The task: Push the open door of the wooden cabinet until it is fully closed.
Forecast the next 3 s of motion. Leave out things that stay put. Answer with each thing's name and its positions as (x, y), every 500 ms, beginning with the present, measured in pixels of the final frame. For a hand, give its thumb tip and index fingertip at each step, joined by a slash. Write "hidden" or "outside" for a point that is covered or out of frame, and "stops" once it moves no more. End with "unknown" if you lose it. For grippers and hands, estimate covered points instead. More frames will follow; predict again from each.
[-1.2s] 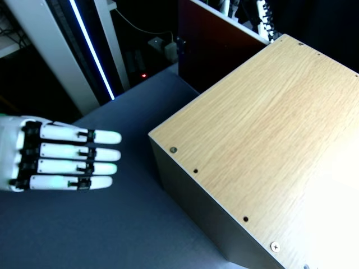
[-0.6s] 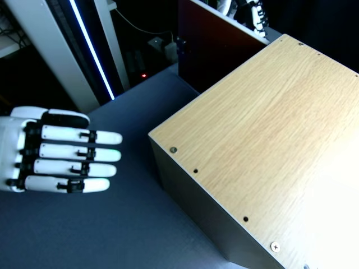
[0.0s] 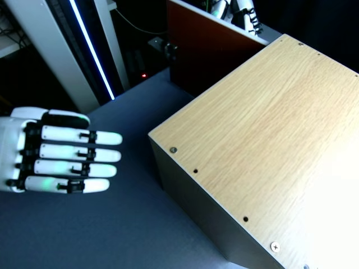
reddish-brown cabinet door: (212, 60) (195, 78) hidden hidden hidden hidden hidden
right robot hand: (213, 20)/(248, 46) (201, 27)/(233, 55) (195, 39)/(225, 68) (189, 51)/(217, 81) (184, 60)/(210, 91) (184, 59)/(210, 91) (197, 32)/(226, 66)

